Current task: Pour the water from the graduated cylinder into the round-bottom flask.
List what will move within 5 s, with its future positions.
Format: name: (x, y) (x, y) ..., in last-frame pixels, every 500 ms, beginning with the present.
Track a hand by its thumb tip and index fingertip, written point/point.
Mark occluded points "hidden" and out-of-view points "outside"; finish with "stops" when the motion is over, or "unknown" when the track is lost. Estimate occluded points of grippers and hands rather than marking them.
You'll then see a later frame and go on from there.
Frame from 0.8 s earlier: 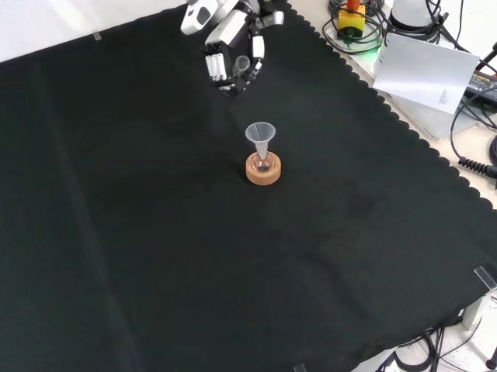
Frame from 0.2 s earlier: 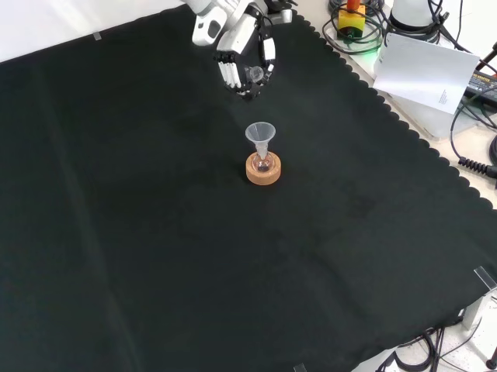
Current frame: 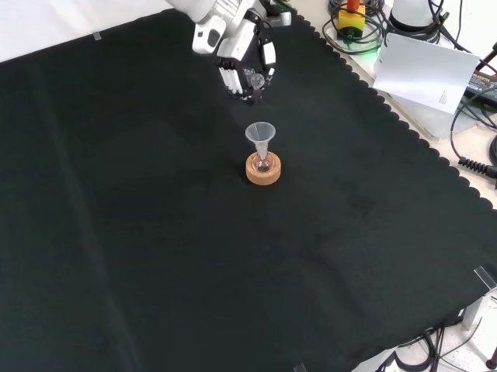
clear graduated cylinder: (252, 79) (251, 85) (252, 89) (254, 92) (255, 93) (256, 94) (257, 95) (258, 96) stops
white and black robot hand: (262, 84)/(248, 95) (263, 90)/(252, 104) (264, 91)/(252, 106) stops

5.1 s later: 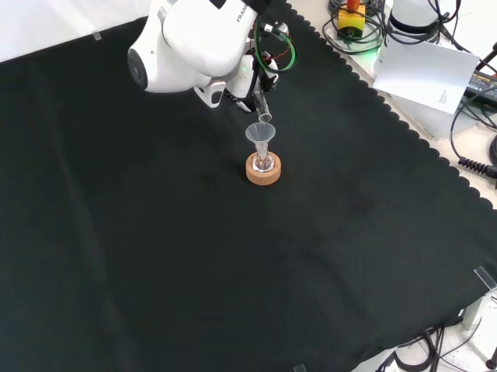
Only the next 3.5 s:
clear graduated cylinder: (259, 99) (259, 98) (260, 99) (260, 99) (259, 95) (255, 88) (248, 83) (244, 80)
white and black robot hand: (267, 89)/(255, 106) (267, 88)/(255, 105) (267, 88)/(255, 106) (267, 90)/(256, 107) (268, 91)/(256, 108) (266, 86)/(254, 104) (260, 84)/(248, 101) (256, 83)/(244, 99)

